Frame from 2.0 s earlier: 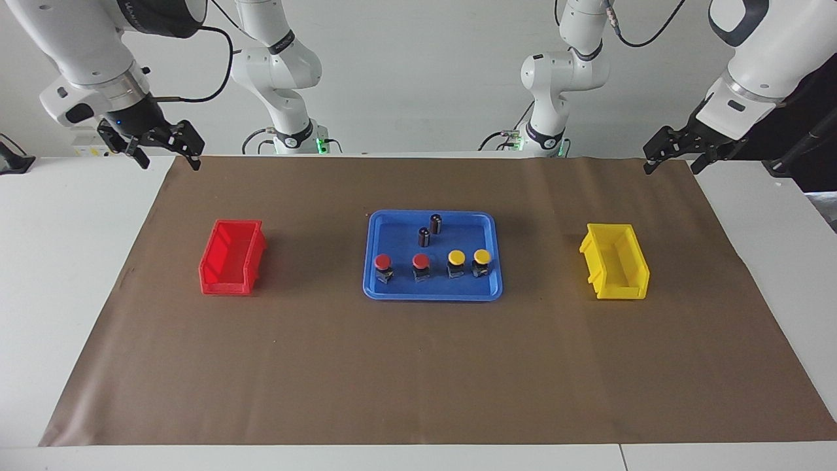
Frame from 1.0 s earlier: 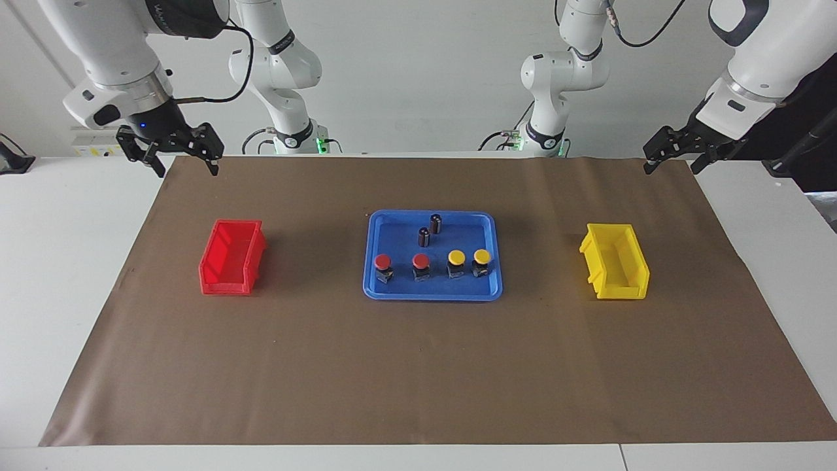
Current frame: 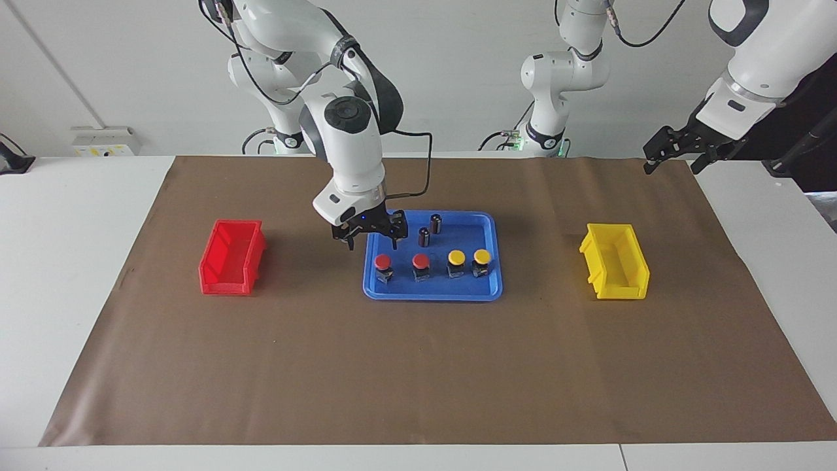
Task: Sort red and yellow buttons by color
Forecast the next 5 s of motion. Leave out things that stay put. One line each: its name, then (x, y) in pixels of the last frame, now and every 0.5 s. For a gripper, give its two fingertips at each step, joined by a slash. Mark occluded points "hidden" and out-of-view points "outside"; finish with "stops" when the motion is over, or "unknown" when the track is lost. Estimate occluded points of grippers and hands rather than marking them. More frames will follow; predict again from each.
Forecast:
red push button: (383, 267) (383, 267) (383, 267) (383, 267) (382, 267) (352, 255) (282, 237) (236, 231) (228, 235) (231, 240) (233, 242)
robot's left gripper: (650, 171)/(694, 170) (646, 166)/(690, 165) (643, 162)/(686, 162) (641, 162)/(685, 162) (642, 162)/(685, 162) (637, 167)/(680, 167) (513, 217)/(549, 213) (478, 250)/(506, 245) (472, 257)/(499, 253) (472, 261)/(489, 258) (480, 251)/(495, 248)
robot's right gripper: (353, 248)/(393, 247) (363, 262)/(396, 261) (368, 272)/(394, 270) (370, 270)/(396, 269) (373, 269)/(393, 268) (360, 258)/(376, 257) (266, 236)/(283, 233) (215, 234)/(232, 230) (219, 237)/(235, 233) (225, 243)/(240, 240) (224, 243)/(241, 239)

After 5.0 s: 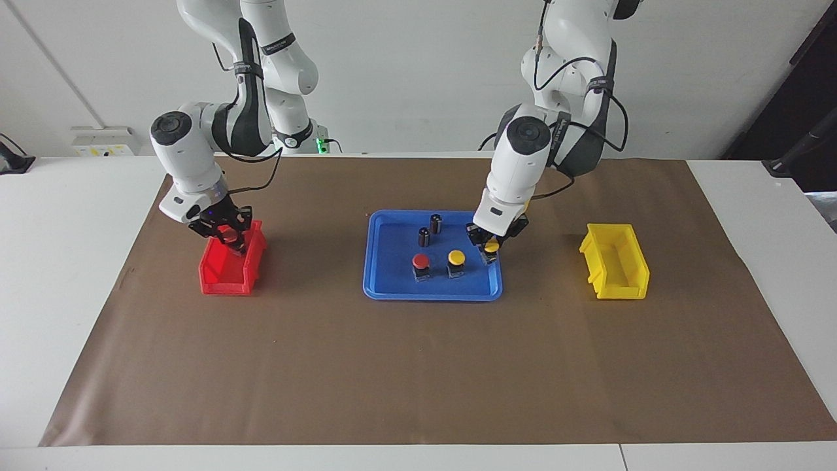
red push button: (421, 267) (421, 267) (421, 267) (421, 267) (421, 267) (421, 267) (420, 268) (355, 260) (250, 246) (226, 255) (226, 258)
yellow push button: (490, 251) (574, 236) (627, 247) (611, 252) stops
robot's left gripper: (482, 249)/(497, 245) (574, 229)/(591, 229) (628, 240)/(644, 241) (604, 249)/(619, 249) (600, 246)/(622, 247) (623, 230)/(655, 232) (654, 175)/(699, 179) (579, 228)/(619, 227) (467, 255)/(501, 250) (437, 254)/(470, 248) (441, 262)/(466, 258)
robot's right gripper: (224, 243)/(242, 239) (212, 238)/(238, 233) (247, 240)/(289, 232) (376, 246)/(416, 244) (403, 265)/(438, 263) (409, 265)/(439, 262) (413, 269)/(428, 267) (361, 263)/(378, 261) (237, 244)/(255, 239) (217, 256)/(235, 251) (218, 260)/(235, 255)

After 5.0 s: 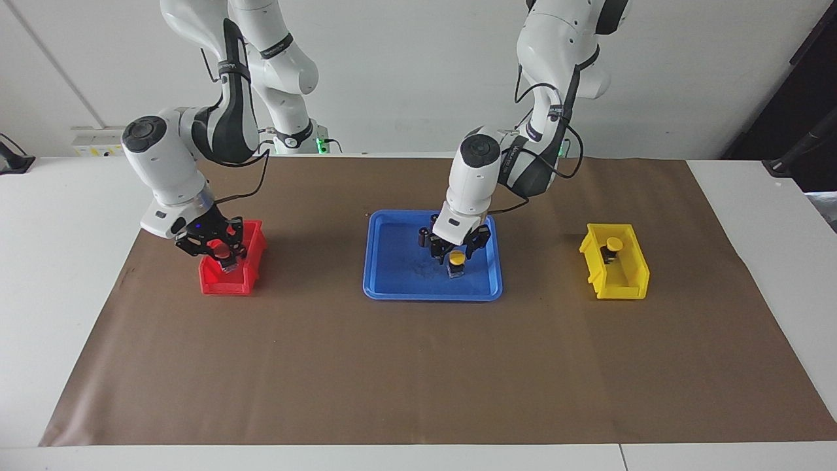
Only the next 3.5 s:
yellow push button: (456, 263) (496, 260) (562, 255) (614, 266) (621, 268) stops
robot's left gripper: (441, 262)/(466, 257) (448, 264)/(463, 261) (538, 250)/(555, 248) (630, 259)/(647, 259) (618, 264)/(633, 263) (613, 269)/(628, 268) (613, 271)/(637, 269) (625, 247)/(664, 248)
robot's right gripper: (217, 260)/(234, 255) (224, 263)/(240, 258) (227, 264)/(243, 259) (223, 263)/(243, 257) (207, 256)/(241, 246) (171, 217)/(216, 209) (155, 191)/(203, 185) (153, 184)/(200, 179)

